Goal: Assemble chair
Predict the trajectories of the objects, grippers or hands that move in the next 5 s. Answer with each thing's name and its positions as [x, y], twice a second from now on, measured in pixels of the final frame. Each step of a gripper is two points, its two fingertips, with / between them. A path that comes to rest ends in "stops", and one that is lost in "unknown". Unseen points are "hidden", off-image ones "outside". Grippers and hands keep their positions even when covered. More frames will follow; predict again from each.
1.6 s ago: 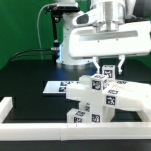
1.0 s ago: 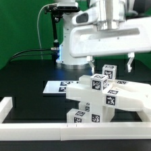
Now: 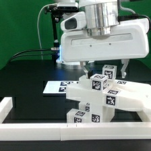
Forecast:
white tagged chair nut: [109, 73] [109, 73] [109, 73] [110, 74] [111, 74] [112, 74] [111, 74] [112, 74] [116, 74] [118, 74] [119, 75]
gripper: [92, 78]/[119, 77] [100, 78]/[111, 78] [101, 78]/[109, 79] [104, 78]/[107, 80] [103, 73]/[117, 76] [100, 72]/[124, 72] [97, 76]/[124, 76] [105, 76]/[116, 77] [112, 76]/[120, 78] [110, 75]/[123, 78] [106, 75]/[133, 75]

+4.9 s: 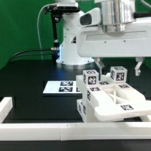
white tagged chair nut: [119, 75] [119, 75] [119, 75] [121, 75] [123, 75] [124, 75] [125, 75] [125, 75] [127, 75] [129, 75] [130, 76]
white chair assembly: [107, 98] [107, 98] [108, 98] [110, 98] [112, 97] stops
gripper: [107, 75]/[133, 75] [106, 76]/[132, 74] [112, 76]/[124, 75] [117, 75]/[127, 77] [120, 75]/[129, 77] [111, 74]/[136, 76] [112, 76]/[139, 75] [115, 76]/[134, 75] [119, 75]/[131, 76] [127, 75]/[136, 77] [121, 75]/[143, 77]

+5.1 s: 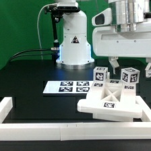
white tagged chair nut: [130, 76] [130, 76] [131, 76] [132, 76] [135, 75] [138, 76] [140, 77] [129, 75] [116, 74] stops
white chair assembly: [112, 96] [112, 96] [113, 96] [115, 97] [122, 99] [126, 102] [125, 101] [124, 99] stops
gripper: [120, 74]/[146, 76] [119, 76]/[147, 75] [121, 75]/[141, 73] [127, 74]/[139, 74] [130, 74]/[141, 75] [132, 73]/[141, 75] [127, 72]/outside [117, 76]/[146, 77] [100, 82]/[127, 80] [106, 80]/[132, 78] [109, 76]/[134, 73]

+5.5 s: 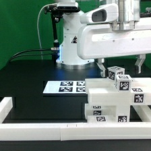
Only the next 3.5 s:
white tagged chair nut: [116, 74] [116, 74] [113, 74] [113, 74] [115, 74] [116, 74] [118, 74] [119, 74]
gripper: [108, 76]/[133, 73] [100, 78]/[125, 75] [107, 77]/[118, 77] [108, 77]/[118, 78] [111, 76]/[117, 78] [113, 76]/[115, 79] [118, 75]/[117, 78] [120, 74]/[117, 80]

